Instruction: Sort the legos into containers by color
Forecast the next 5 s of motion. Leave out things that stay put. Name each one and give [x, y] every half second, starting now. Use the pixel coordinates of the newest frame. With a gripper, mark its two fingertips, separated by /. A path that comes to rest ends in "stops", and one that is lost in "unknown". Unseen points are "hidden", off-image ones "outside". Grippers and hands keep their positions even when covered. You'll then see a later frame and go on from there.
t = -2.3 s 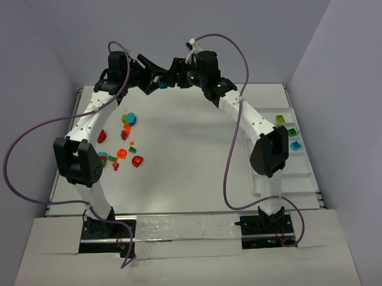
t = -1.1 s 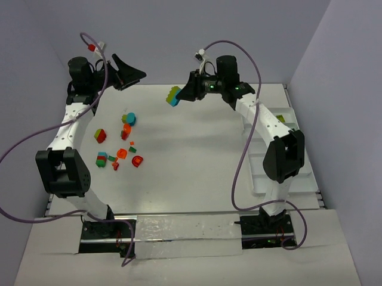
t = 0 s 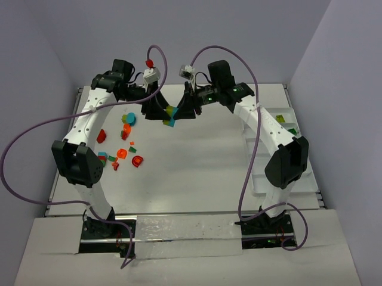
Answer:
long lime green brick: [168, 115] [166, 112] [161, 107] [168, 106] [171, 106] [169, 104] [169, 102] [169, 102] [171, 102] [174, 102] [170, 91]
long blue brick: [173, 117] [183, 118] [202, 118] [253, 135] [284, 145] stops
robot's left gripper: [171, 109]/[171, 118] [170, 114]/[170, 118] [161, 108]/[162, 111] [171, 105]/[173, 109] [170, 104]/[173, 107] [168, 103]/[171, 107] [168, 101]/[171, 105] [168, 101]/[171, 105] [172, 99]/[174, 102] [176, 101]/[178, 104] [165, 76]/[167, 74]
robot's right gripper: [173, 118]/[174, 113] [174, 118]/[175, 112] [199, 120]/[201, 114] [264, 139]/[270, 136] [283, 143]/[289, 140] [283, 143]/[289, 140] [284, 144]/[290, 141] [285, 146]/[292, 141] [271, 113]/[281, 107] [203, 106]/[210, 101] [184, 99]/[192, 91]

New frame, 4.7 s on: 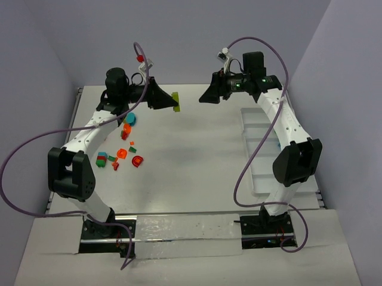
long lime green brick: [175, 102] [165, 84] [159, 76] [159, 75] [162, 75] [186, 81] [263, 95] [267, 102] [271, 110] [273, 114] [273, 115]
robot's left gripper: [176, 101]/[177, 102] [160, 75]/[162, 70] [159, 79]/[160, 73] [160, 78]/[161, 73] [162, 77]/[164, 72] [156, 80]/[164, 69] [142, 74]/[157, 69] [140, 80]/[156, 75] [137, 82]/[154, 77] [137, 84]/[154, 80] [138, 85]/[155, 80]
robot's right gripper: [199, 100]/[205, 95] [178, 96]/[186, 88] [166, 85]/[177, 77] [159, 83]/[170, 76] [163, 82]/[166, 80] [173, 87]/[177, 85] [261, 101]/[265, 101] [265, 112]/[269, 112] [271, 113]/[275, 114] [270, 117]/[274, 117] [270, 120]/[274, 120]

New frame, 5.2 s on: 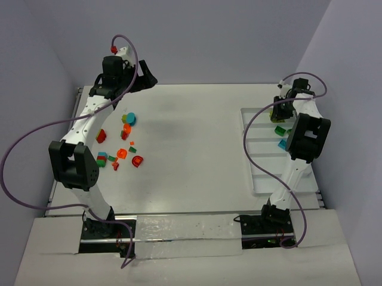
round blue piece: [131, 119] [131, 119] [131, 119] [131, 119] [131, 119] [131, 119] [131, 119] [131, 119] [134, 119] [149, 107] [171, 103]
robot's left gripper: [140, 85]/[156, 80] [141, 85]/[158, 81] [141, 85]/[158, 81] [120, 93]/[136, 89] [112, 102]/[122, 107] [115, 117]/[117, 125] [119, 118]/[120, 127] [126, 113]/[127, 123] [130, 117]/[130, 123] [138, 113]/[139, 119] [178, 96]/[180, 103]
robot's right gripper: [272, 119]/[276, 120] [279, 121]/[283, 121] [274, 120]/[289, 120] [273, 97]/[290, 96] [241, 99]/[256, 92] [242, 102]/[257, 95] [244, 107]/[261, 100] [244, 108]/[260, 101] [244, 109]/[260, 102] [232, 103]/[247, 99] [216, 99]/[227, 98]

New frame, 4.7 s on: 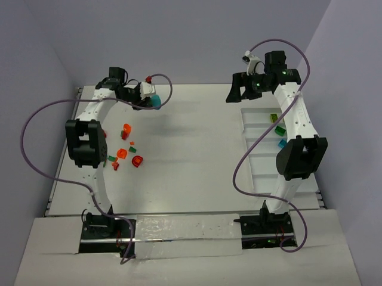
round blue piece: [155, 102] [181, 104] [200, 105] [204, 107] [234, 108] [264, 119] [283, 137] [279, 139] [276, 144] stops
robot's left gripper: [151, 100]/[152, 107] [191, 103]/[193, 110] [196, 104]/[197, 111] [196, 106]/[198, 114] [189, 112]/[191, 119] [182, 114]/[185, 121] [182, 113]/[185, 120] [182, 111]/[185, 118] stops
robot's right gripper: [226, 101]/[240, 98] [207, 101]/[214, 102] [202, 108]/[208, 111] [203, 106]/[204, 108] [223, 101]/[224, 103] [267, 120]/[272, 120] [280, 140]/[287, 139] [274, 139]/[280, 139] [272, 144]/[278, 144] [274, 145]/[280, 145] [274, 145]/[284, 143]

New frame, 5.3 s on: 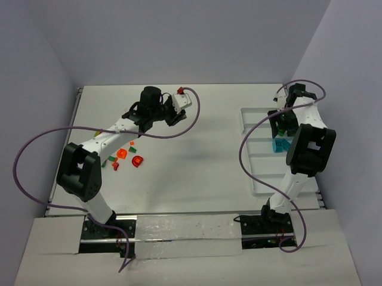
small lime green brick: hidden [187, 105] [172, 93] [164, 87] [164, 89] [165, 88] [176, 89] [216, 94] [265, 108] [284, 113] [282, 113]
robot's left gripper: [183, 110]/[186, 117] [186, 101]/[189, 107] [164, 86]/[166, 84] [164, 90]/[163, 84] [164, 91]/[163, 85] [166, 90]/[166, 84] [167, 93]/[164, 77] [148, 84]/[160, 78] [133, 99]/[151, 97] [122, 103]/[140, 100] [115, 110]/[133, 107]
robot's right gripper: [273, 137]/[287, 135] [227, 108]/[240, 102] [201, 96]/[212, 82] [171, 92]/[179, 80] [161, 94]/[168, 83] [161, 93]/[165, 86] [163, 91]/[166, 87] [232, 95]/[236, 93] [275, 112]/[280, 111] [281, 116]/[286, 115] [281, 108]/[286, 107]

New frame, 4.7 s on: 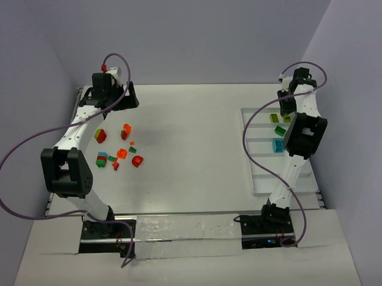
red and lime brick stack: [100, 136] [100, 136] [100, 136] [100, 136] [100, 136] [100, 136] [101, 134] [116, 117] [142, 91] [155, 87] [160, 87]
robot's left gripper: [120, 106]/[138, 103] [114, 111]/[132, 107] [97, 115]/[114, 111] [85, 128]/[100, 127] [89, 129]/[103, 129] [95, 132]/[108, 132] [96, 136]/[105, 136] [110, 115]/[118, 111] [138, 92]/[144, 85] [153, 88]/[158, 80] [155, 87]/[160, 79]
robot's right gripper: [281, 114]/[286, 113] [278, 110]/[287, 109] [271, 105]/[286, 103] [235, 90]/[251, 84] [231, 97]/[247, 91] [227, 98]/[243, 92] [218, 100]/[233, 94] [196, 95]/[210, 91] [162, 99]/[174, 97] [154, 88]/[168, 87] [156, 85]/[166, 85]

